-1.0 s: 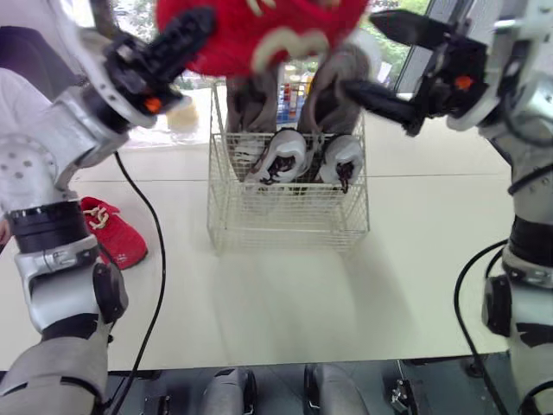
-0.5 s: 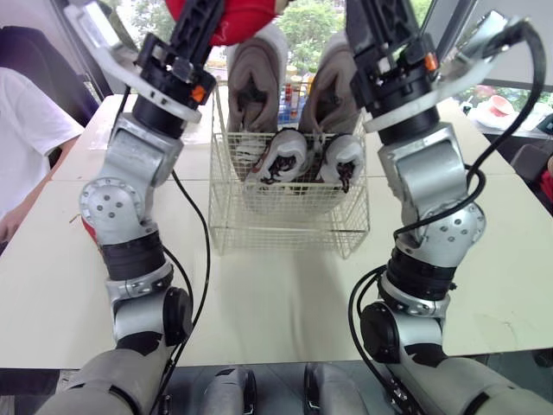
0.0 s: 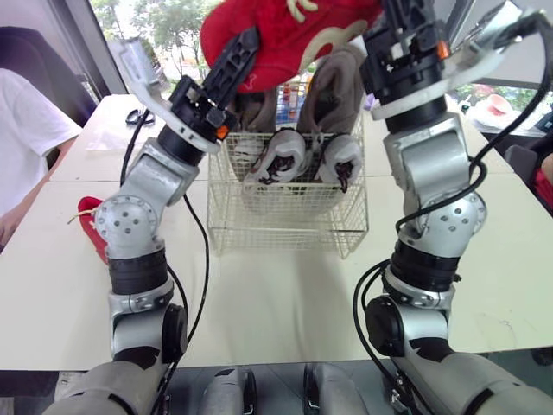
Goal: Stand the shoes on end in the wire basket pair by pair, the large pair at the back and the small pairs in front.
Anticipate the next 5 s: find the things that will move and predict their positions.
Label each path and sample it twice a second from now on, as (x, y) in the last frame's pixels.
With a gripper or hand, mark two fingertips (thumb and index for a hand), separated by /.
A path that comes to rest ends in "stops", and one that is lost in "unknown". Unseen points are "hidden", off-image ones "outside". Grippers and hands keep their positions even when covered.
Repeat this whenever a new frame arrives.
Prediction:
small red shoe with cream laces: (299, 28) (299, 19) (389, 69) (358, 168) (344, 199) (346, 204) stops
small red shoe with cream laces: (112, 233) (112, 233) (112, 233) (115, 231) (119, 228) (119, 228) (119, 228) (118, 229) (120, 195) (170, 74) (244, 149)
left gripper: (244, 36)/(256, 29) (254, 72)/(267, 74) (202, 133)/(233, 136) (201, 183)/(224, 186) (181, 165)/(203, 165) (135, 143)/(158, 140) (64, 188)/(97, 192) (77, 210)/(103, 213) (101, 176)/(113, 182) (137, 53)/(152, 55) (220, 131)/(235, 135)
right gripper: (372, 0)/(391, 0) (375, 0)/(389, 0) (416, 0)/(422, 0) (345, 121)/(345, 150) (335, 149)/(338, 191) (344, 137)/(356, 193) (317, 187)/(341, 244) (315, 191)/(334, 249) (323, 180)/(335, 238) (329, 164)/(342, 216) (340, 174)/(351, 219)
person's hand: (0, 237)/(2, 245) (0, 237)/(2, 245) (0, 237)/(0, 246) (0, 235)/(4, 243) (1, 232)/(8, 240) outside outside outside outside outside (2, 228)/(10, 236)

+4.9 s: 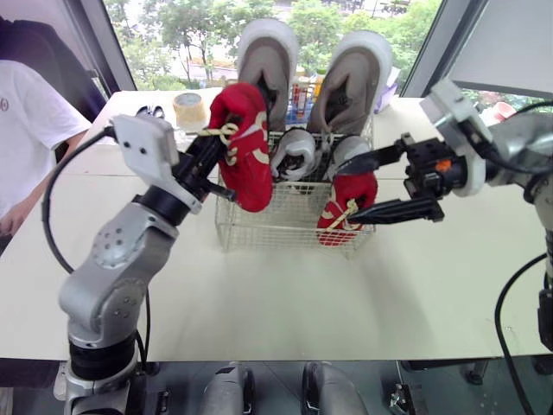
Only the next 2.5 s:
small red shoe with cream laces: (243, 145) (250, 165) (257, 185) (252, 193) (244, 195) (243, 197)
left gripper: (218, 127)/(233, 130) (229, 147)/(244, 155) (241, 167)/(254, 180) (204, 164)/(245, 196) (182, 168)/(221, 196) (168, 215)/(197, 236)
right gripper: (334, 171)/(346, 220) (366, 184)/(373, 218) (399, 197)/(400, 217) (394, 220)/(394, 240) (396, 234)/(396, 254) (399, 253)/(397, 272)
person's hand: (1, 228)/(9, 236) (6, 227)/(15, 234) (12, 226)/(21, 233) stops

